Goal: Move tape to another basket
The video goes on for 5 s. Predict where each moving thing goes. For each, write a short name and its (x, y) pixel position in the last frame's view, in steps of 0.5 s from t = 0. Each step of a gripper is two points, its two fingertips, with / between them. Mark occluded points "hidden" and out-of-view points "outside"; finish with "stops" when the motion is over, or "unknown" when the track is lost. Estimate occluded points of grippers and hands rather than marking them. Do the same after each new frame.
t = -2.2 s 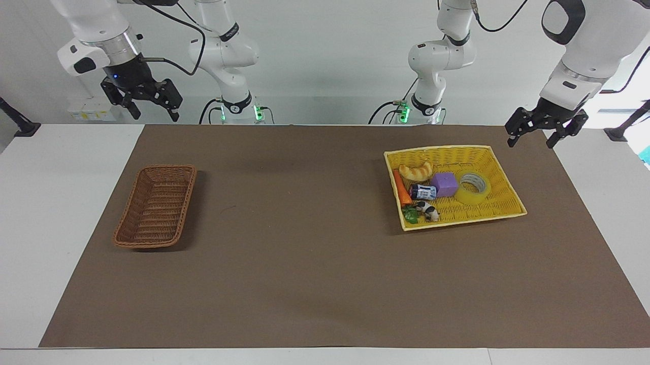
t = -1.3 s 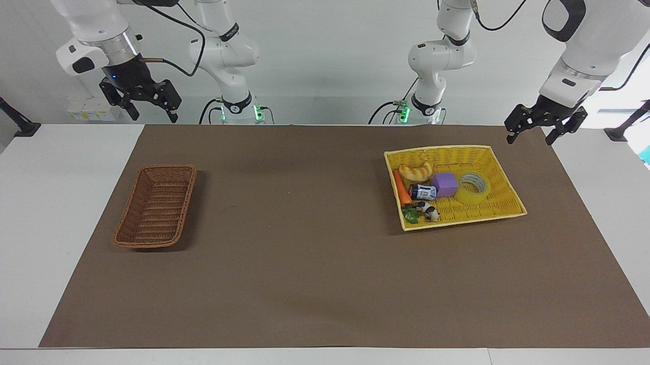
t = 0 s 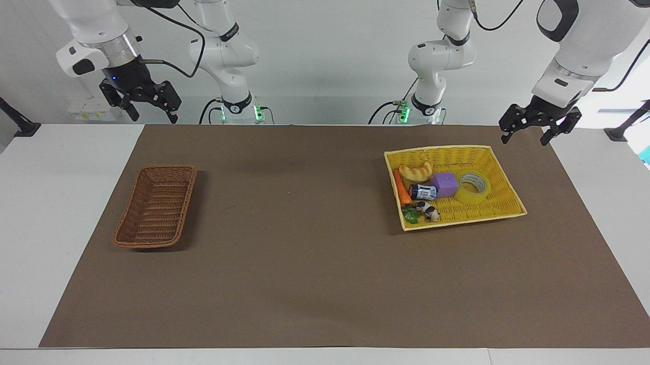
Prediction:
yellow tape roll: (472, 188) (472, 188) (472, 188) (472, 188) (472, 188) (472, 188) (471, 187) (472, 179) (490, 172) (481, 170) (437, 174)
left gripper: (135, 121)/(174, 123) (135, 121)/(174, 123) (135, 121)/(174, 123) (135, 121)/(174, 123) (135, 121)/(174, 123) (135, 121)/(174, 123) (135, 121)/(174, 123) (136, 121)/(175, 123) (140, 122)/(179, 123) (171, 125)/(207, 121) (211, 132)/(244, 120)
right gripper: (505, 142)/(543, 144) (483, 136)/(524, 141) (478, 141)/(515, 150) (472, 148)/(503, 162) (484, 158)/(515, 171) (474, 187)/(502, 201) (469, 186)/(485, 198) (474, 177)/(480, 185) (493, 168)/(498, 178) (484, 165)/(490, 175) (439, 169)/(446, 178)

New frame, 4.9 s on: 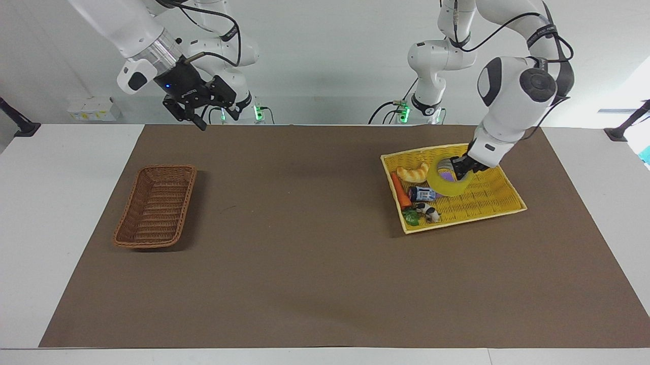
yellow tape roll: (450, 175) (394, 169) (336, 147) (312, 142) (290, 141) (282, 139) (278, 137) (272, 132) (251, 130) (186, 138) (159, 169)
left gripper: (203, 130)/(237, 119) (239, 139)/(268, 125) (266, 147)/(294, 134) (268, 148)/(295, 133) (258, 145)/(283, 128) (257, 143)/(282, 127) (259, 140)/(278, 128) (256, 135)/(269, 125) (235, 134)/(247, 125) (173, 141)/(185, 132) (147, 169)/(160, 163)
right gripper: (452, 170)/(459, 179) (395, 163)/(403, 173) (339, 141)/(346, 151) (316, 134)/(322, 146) (295, 133)/(301, 145) (288, 131)/(295, 144) (283, 128)/(294, 151) (279, 124)/(306, 144) (280, 109)/(310, 125) (321, 133)/(352, 140) (391, 163)/(421, 161)

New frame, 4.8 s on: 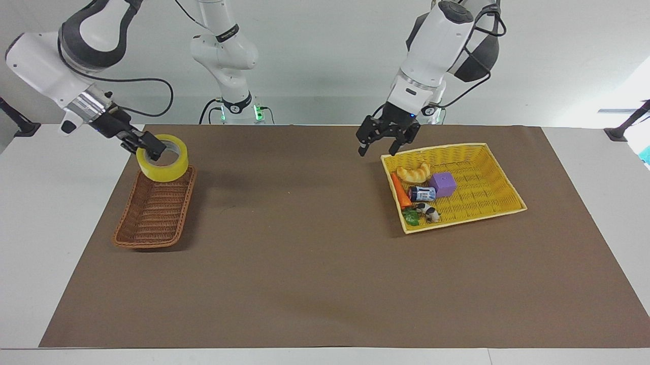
yellow tape roll: (162, 157) (152, 187) (154, 200) (159, 203) (157, 205) stops
left gripper: (149, 158)/(162, 151) (144, 186)/(155, 181) (146, 199)/(157, 193) (151, 201)/(162, 197) (148, 202)/(162, 197) (119, 202)/(145, 200) (121, 189)/(155, 191) (138, 153)/(174, 157) (137, 137)/(175, 141) (137, 125)/(176, 129) (138, 125)/(177, 128)
right gripper: (362, 155)/(392, 154) (437, 175)/(469, 172) (497, 162)/(531, 159) (503, 151)/(538, 149) (508, 151)/(542, 148) stops

